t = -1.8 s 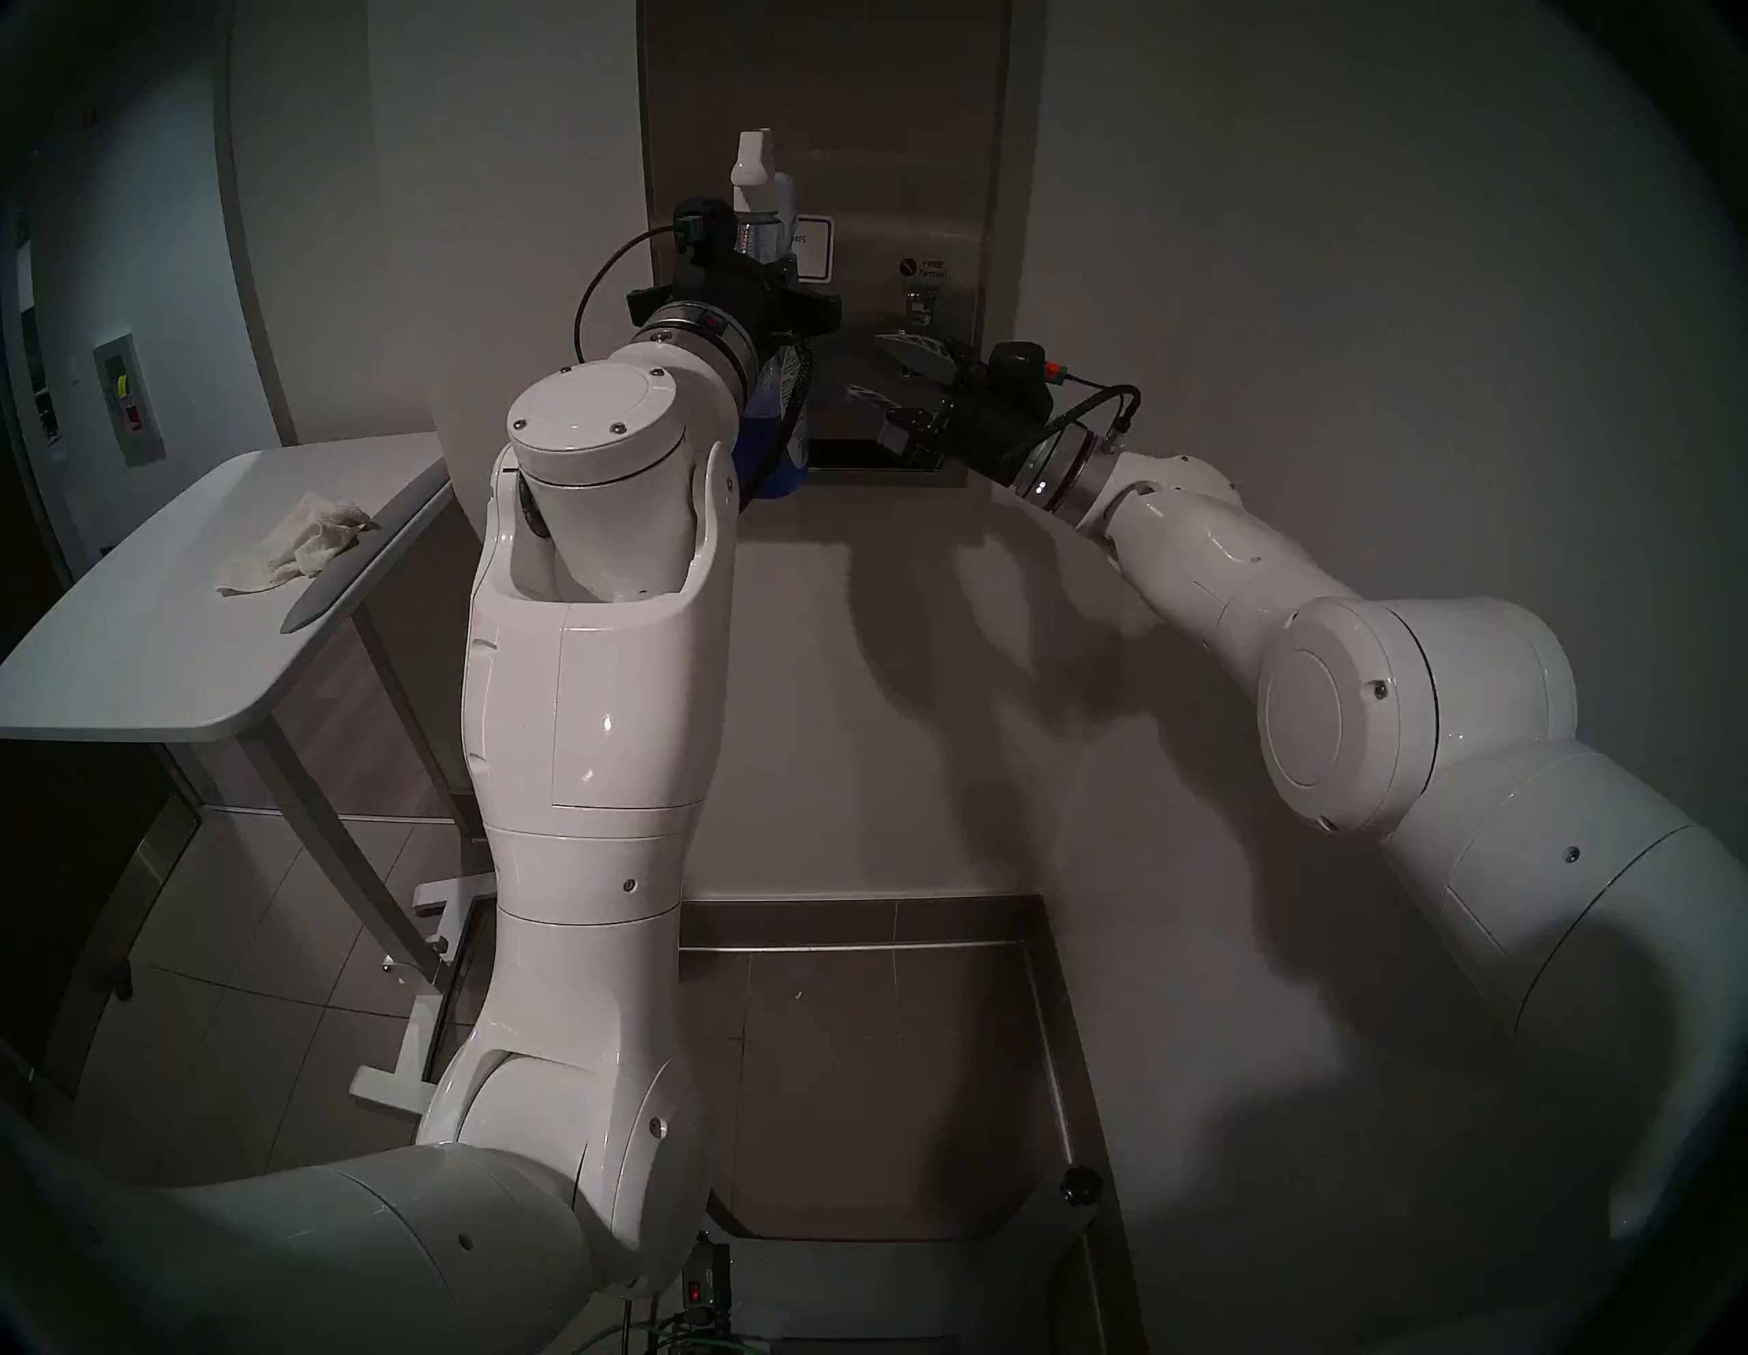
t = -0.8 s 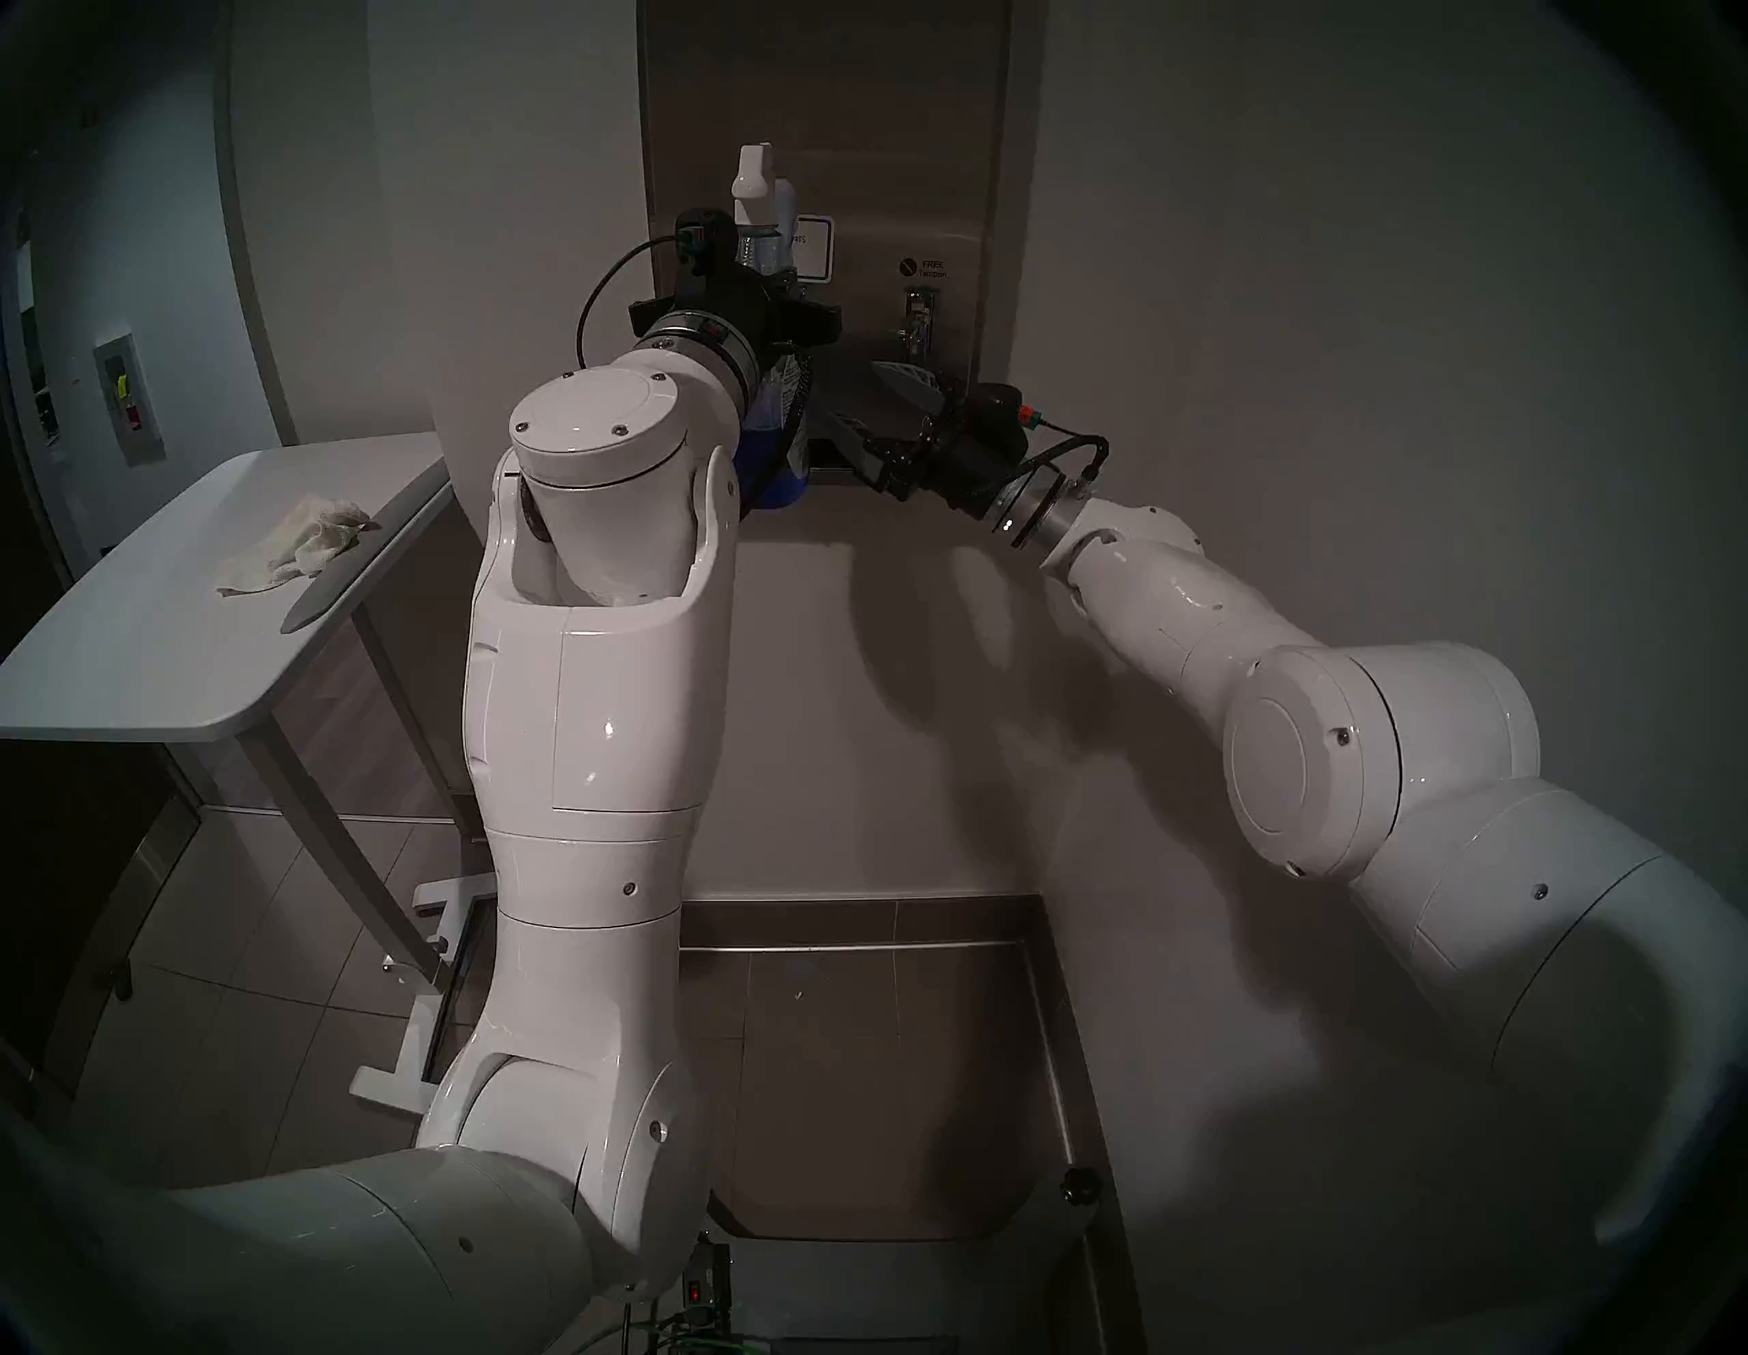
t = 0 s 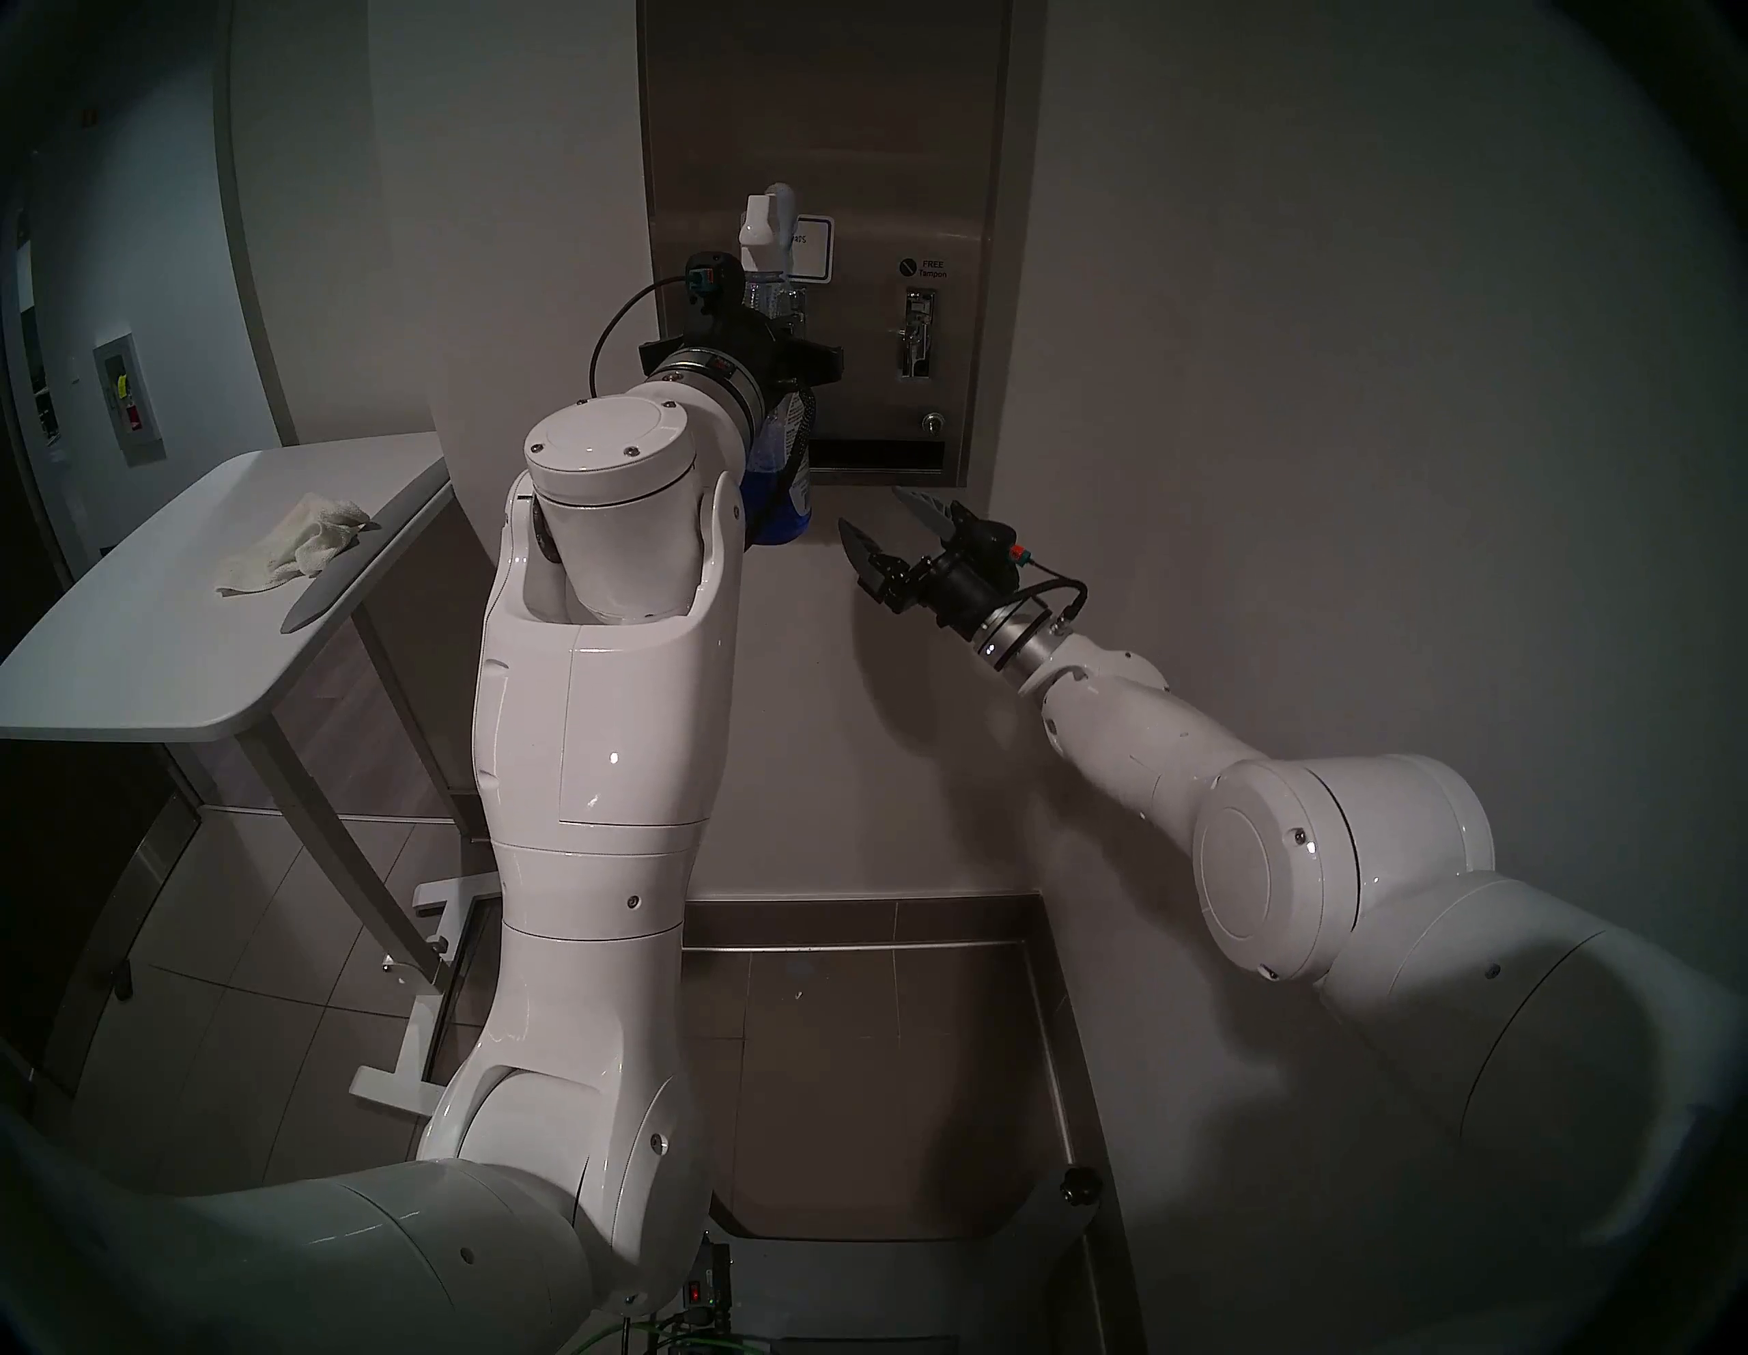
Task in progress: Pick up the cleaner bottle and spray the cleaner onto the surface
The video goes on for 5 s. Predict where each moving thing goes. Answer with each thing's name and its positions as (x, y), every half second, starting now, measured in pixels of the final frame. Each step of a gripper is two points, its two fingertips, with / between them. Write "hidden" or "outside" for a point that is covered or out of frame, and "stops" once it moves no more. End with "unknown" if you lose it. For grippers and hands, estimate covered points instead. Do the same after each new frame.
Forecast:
spray bottle with blue cleaner: (770, 388) (770, 400) (770, 408) (770, 410) (770, 407) (770, 399) (754, 392) (737, 384) (721, 377) (599, 361) (483, 343)
robot's left gripper: (746, 323)/(780, 324) (747, 339)/(781, 340) (748, 343)/(781, 343) (748, 343)/(782, 344) (748, 340)/(782, 340) (747, 331)/(781, 332) (746, 323)/(780, 324) (745, 320)/(779, 320) (691, 308)/(726, 308) (560, 291)/(596, 288) (436, 271)/(474, 267)
robot's right gripper: (921, 515)/(873, 546) (953, 584)/(900, 607) (986, 601)/(928, 617) (963, 568)/(903, 581) (979, 565)/(919, 573) (1045, 545)/(985, 549) (1084, 555)/(1023, 557) (1103, 559)/(1042, 560) (1118, 559)/(1056, 559) (1124, 556)/(1060, 556) (1134, 550)/(1068, 550)

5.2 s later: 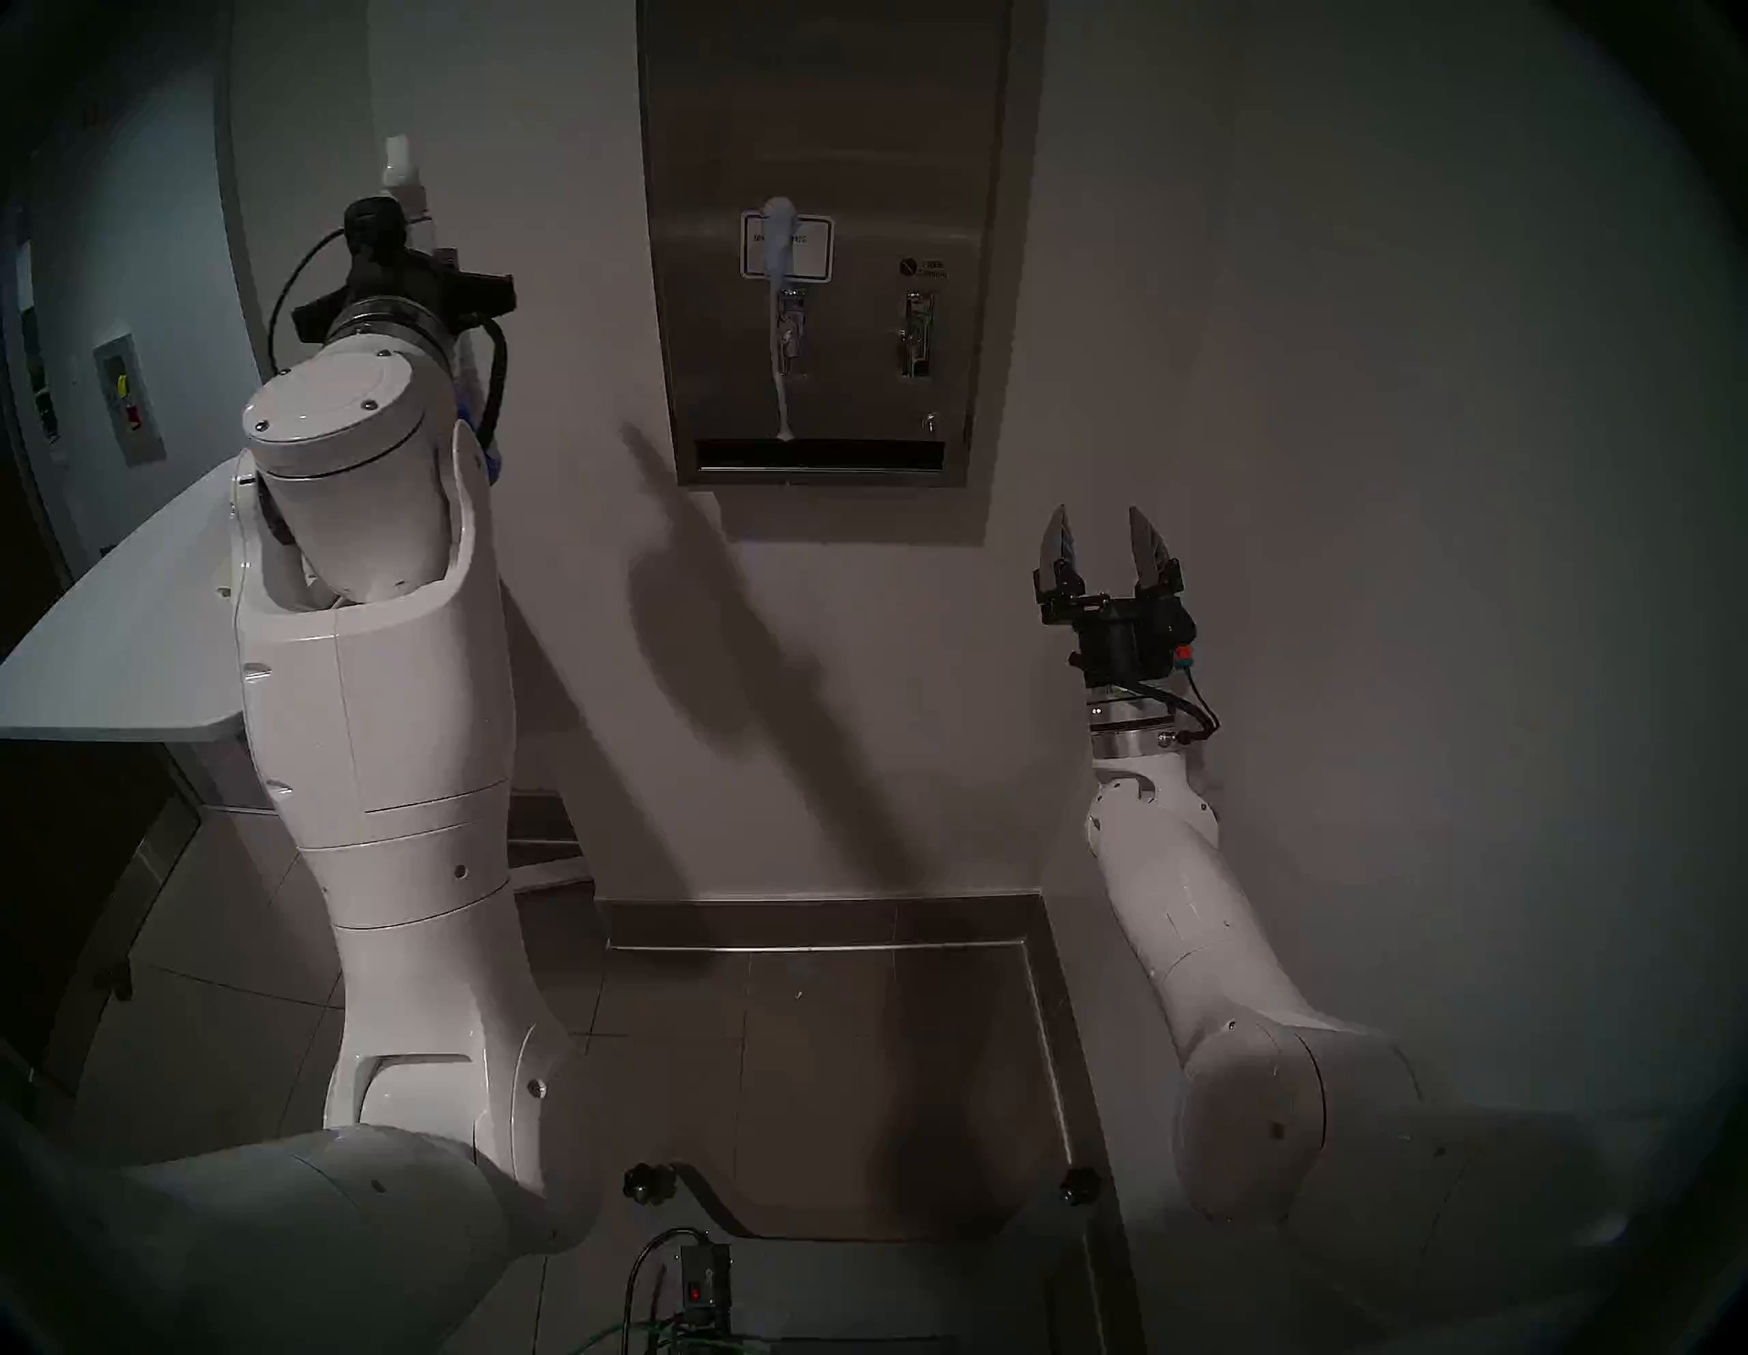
spray bottle with blue cleaner: (437, 336) (350, 320) (284, 311) (286, 306) (262, 314) (167, 408) (150, 485) (156, 523) stops
robot's left gripper: (388, 264)/(427, 259) (291, 250)/(328, 241) (232, 250)/(264, 237) (235, 241)/(268, 228) (215, 256)/(244, 241) outside/(158, 346) (128, 436)/(149, 420) (120, 474)/(141, 458) stops
robot's right gripper: (1139, 547)/(1073, 547) (1152, 547)/(1081, 550) (1166, 547)/(1090, 554) (1186, 549)/(1103, 558) (1206, 544)/(1116, 557) (1211, 542)/(1118, 560) (1209, 549)/(1118, 564) (1206, 563)/(1116, 570) (1209, 580)/(1116, 579) (1213, 595)/(1116, 589) (1215, 596)/(1117, 588)

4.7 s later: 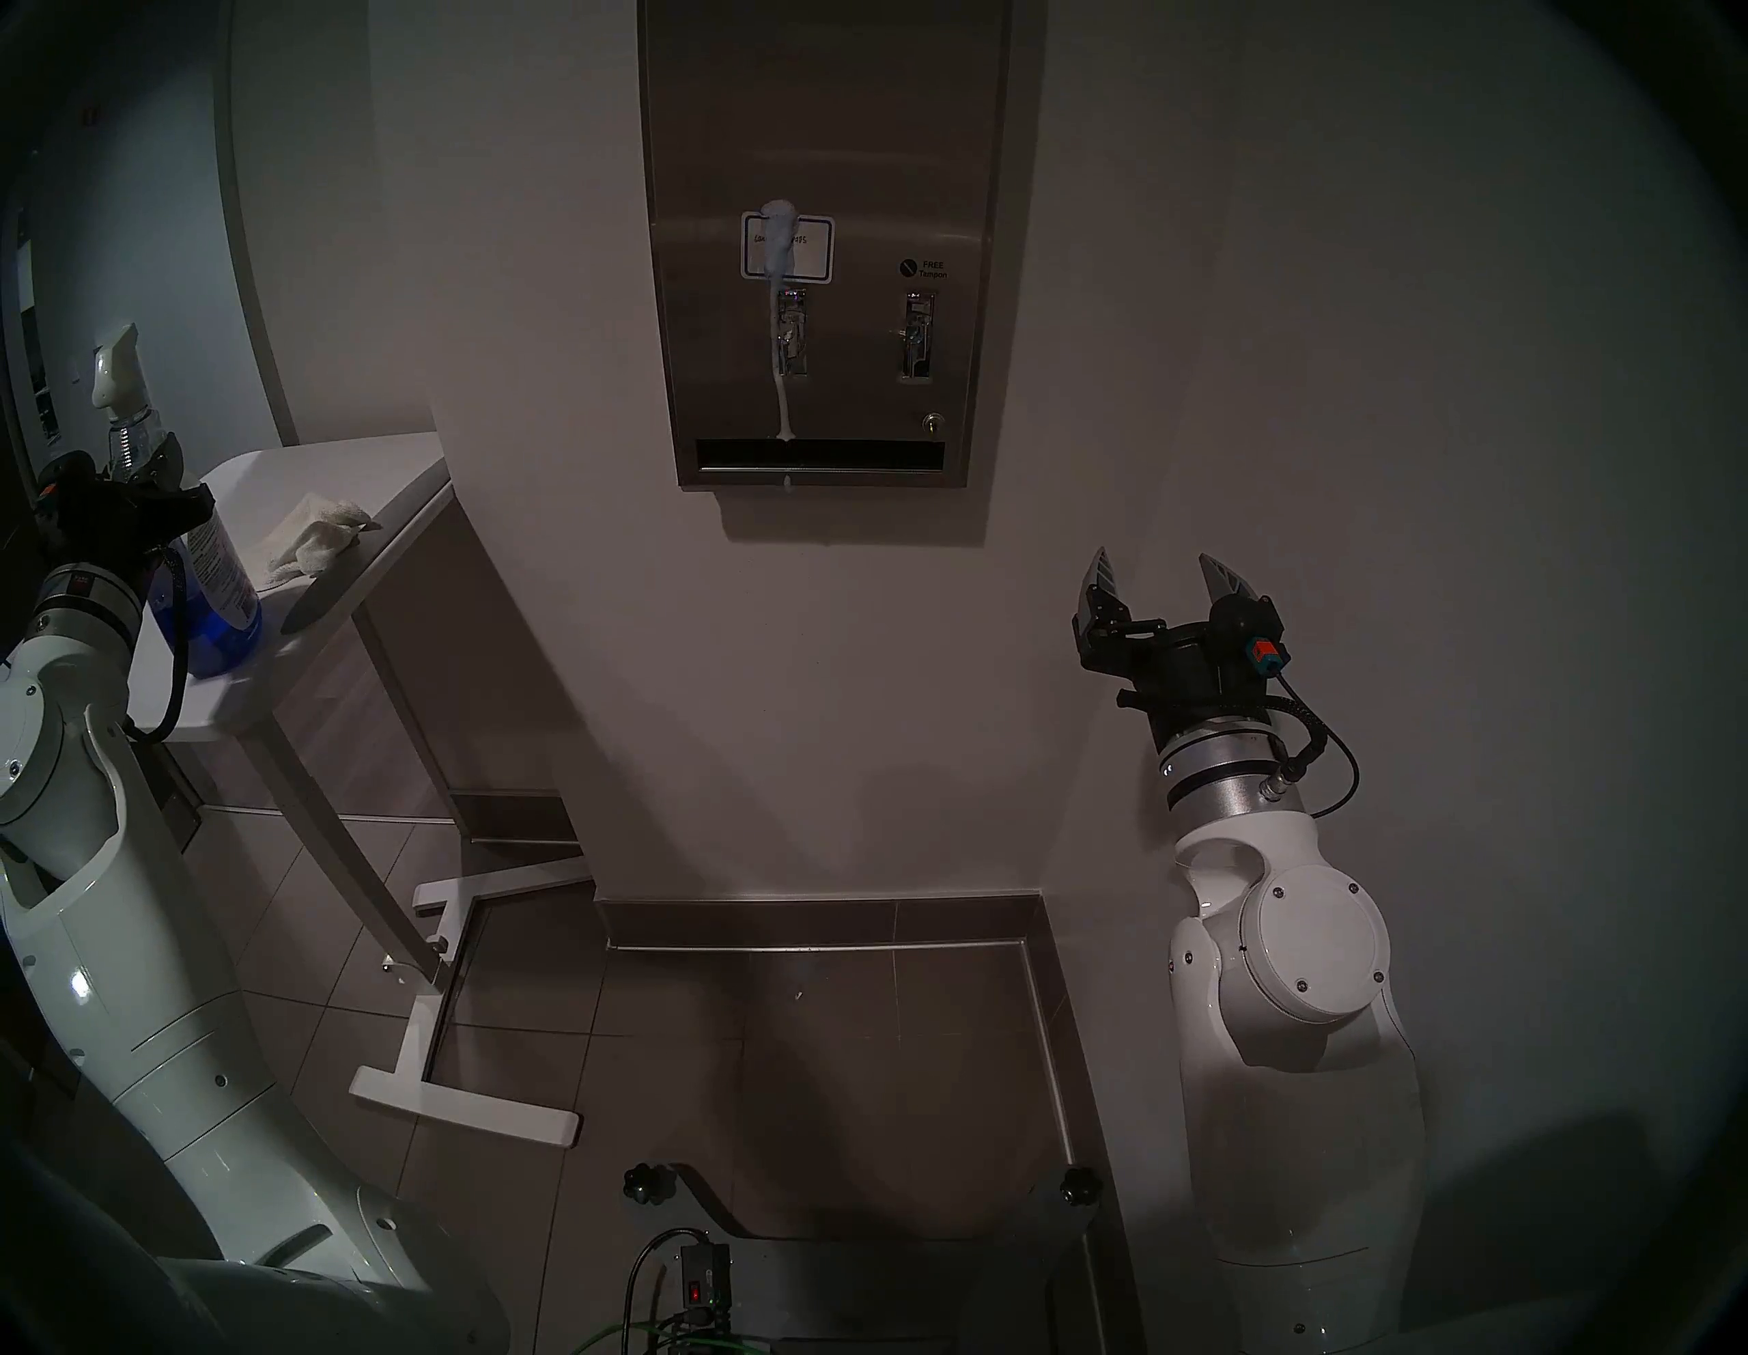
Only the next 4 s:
robot's left gripper: (128, 474)/(151, 463) (126, 474)/(149, 464) (117, 481)/(139, 468) (110, 480)/(161, 451) outside/(138, 406) outside (200, 288)/(294, 260) (284, 365)/(395, 353) (292, 381)/(402, 371)

